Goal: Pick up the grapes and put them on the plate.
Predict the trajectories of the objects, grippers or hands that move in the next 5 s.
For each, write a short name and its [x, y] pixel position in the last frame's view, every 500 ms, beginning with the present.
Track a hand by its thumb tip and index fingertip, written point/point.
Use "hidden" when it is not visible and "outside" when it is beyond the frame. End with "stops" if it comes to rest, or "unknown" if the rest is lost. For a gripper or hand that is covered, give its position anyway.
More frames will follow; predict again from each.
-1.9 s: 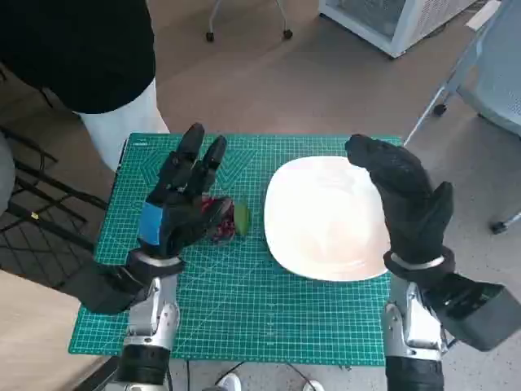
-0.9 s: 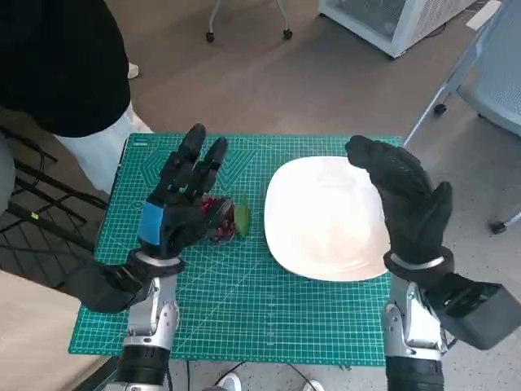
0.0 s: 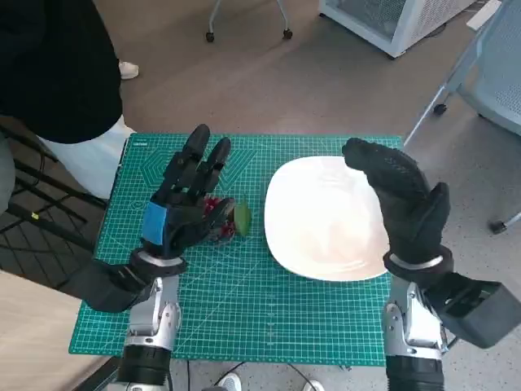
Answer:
left black-gloved robot hand: [231, 200]/[226, 140] [231, 201]/[226, 139] [210, 222]/[209, 147] [188, 243]/[192, 155] [197, 241]/[204, 161] [206, 239]/[215, 168] [213, 238]/[224, 175] [217, 238]/[232, 184] stops

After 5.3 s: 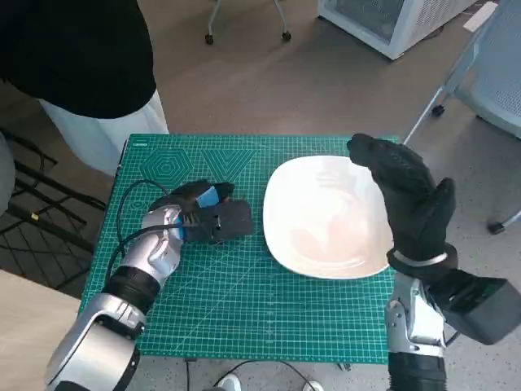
bunch of red grapes with green leaf: hidden [208, 212] [207, 211] [206, 211] [203, 210] [194, 206] [189, 196] [199, 196] [208, 197] [254, 191] [305, 185]
left black-gloved robot hand: [219, 239]/[233, 187] [221, 224]/[230, 186] [220, 222]/[227, 183] [219, 222]/[226, 183] [216, 221]/[223, 183] [209, 217]/[217, 177] [208, 209]/[219, 153] [217, 211]/[231, 152] [227, 212]/[243, 151] [272, 209]/[294, 147] [323, 206]/[348, 147]
right black-gloved robot hand: [449, 180]/[350, 145] [448, 180]/[351, 145] [448, 180]/[350, 145] [447, 179]/[349, 145] [446, 179]/[349, 145] [447, 177]/[349, 143] [447, 178]/[350, 143] [450, 179]/[352, 143] [453, 181]/[355, 143] [465, 185]/[363, 143] [480, 191]/[374, 144]

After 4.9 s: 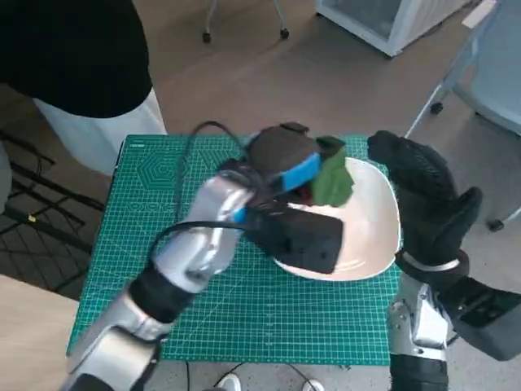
bunch of red grapes with green leaf: [298, 184] [323, 189] [329, 194] [329, 198] [335, 205] [339, 209] stops
left black-gloved robot hand: [316, 205]/[343, 143] [339, 208]/[366, 153] [345, 211]/[373, 159] [344, 215]/[370, 163] [343, 213]/[373, 162] [335, 200]/[359, 144] [299, 179]/[311, 125] [237, 173]/[244, 124] [204, 192]/[215, 129] [201, 208]/[211, 138] [202, 218]/[211, 144]
right black-gloved robot hand: [477, 190]/[371, 143] [487, 195]/[379, 145] [491, 198]/[383, 145] [487, 197]/[382, 146] [482, 196]/[379, 146] [477, 195]/[375, 146] [471, 194]/[370, 147] [467, 195]/[366, 147] [460, 195]/[360, 149] [452, 198]/[354, 154] [448, 203]/[352, 160]

